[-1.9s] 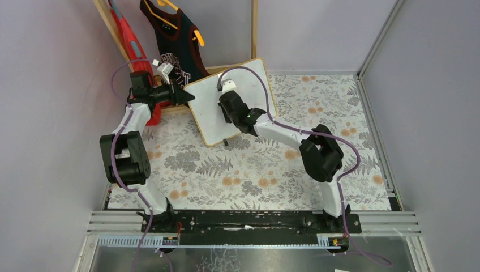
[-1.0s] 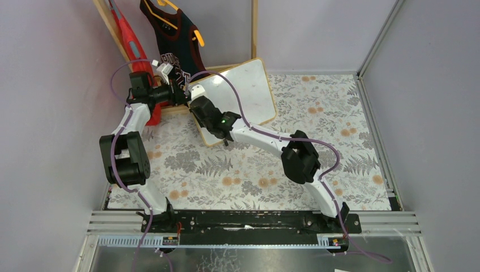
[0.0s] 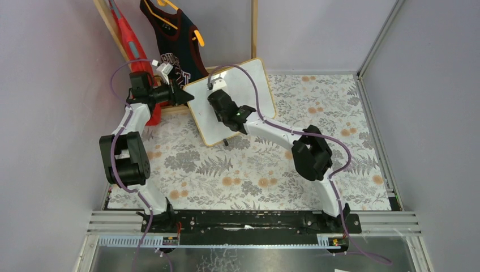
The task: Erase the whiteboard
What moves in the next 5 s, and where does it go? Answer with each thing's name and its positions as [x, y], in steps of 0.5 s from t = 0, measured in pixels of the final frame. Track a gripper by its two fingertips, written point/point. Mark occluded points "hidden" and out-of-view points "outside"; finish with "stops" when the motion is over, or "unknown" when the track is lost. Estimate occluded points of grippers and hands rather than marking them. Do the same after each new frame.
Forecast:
robot's right gripper: [219, 111]/[222, 110] [201, 116]/[204, 115] [200, 116]/[203, 114] [199, 115]/[202, 113] [200, 116]/[203, 115] [203, 119]/[205, 118] [200, 114]/[203, 113] [200, 110]/[202, 108] [203, 114]/[206, 113] [215, 122]/[218, 121] [202, 110]/[205, 108]

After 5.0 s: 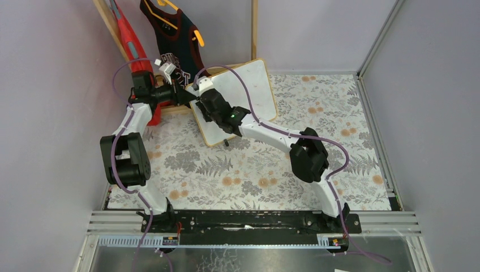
blue eraser: hidden hidden hidden hidden hidden hidden [324, 144] [322, 148] [317, 149] stops
robot's left gripper: [195, 96]/[196, 97] [194, 96]/[195, 97] [194, 97]/[195, 97] [195, 96]/[196, 97] [195, 96]/[196, 97] [195, 96]/[196, 97] [196, 96]/[197, 97] [196, 96]/[197, 97] [196, 96]/[197, 97] [195, 96]/[197, 98] [193, 104]/[200, 106]
robot's right gripper: [202, 110]/[205, 108] [197, 110]/[200, 109] [200, 118]/[203, 117] [205, 123]/[208, 121] [232, 104]/[235, 103] [292, 93]/[295, 93] [321, 131]/[325, 132] [321, 144]/[324, 145] [315, 143]/[328, 147] stops

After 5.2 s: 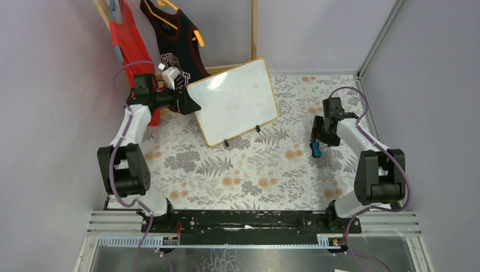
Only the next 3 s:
robot's left gripper: [189, 102]/[201, 107] [173, 108]/[190, 116] [164, 125]/[184, 128] [160, 129]/[180, 128] [163, 131]/[182, 130] [164, 134]/[183, 132] unknown
robot's right gripper: [313, 142]/[327, 146] [314, 140]/[329, 144] [319, 142]/[335, 147] [320, 138]/[338, 143] [323, 142]/[342, 149] [323, 141]/[343, 148] unknown

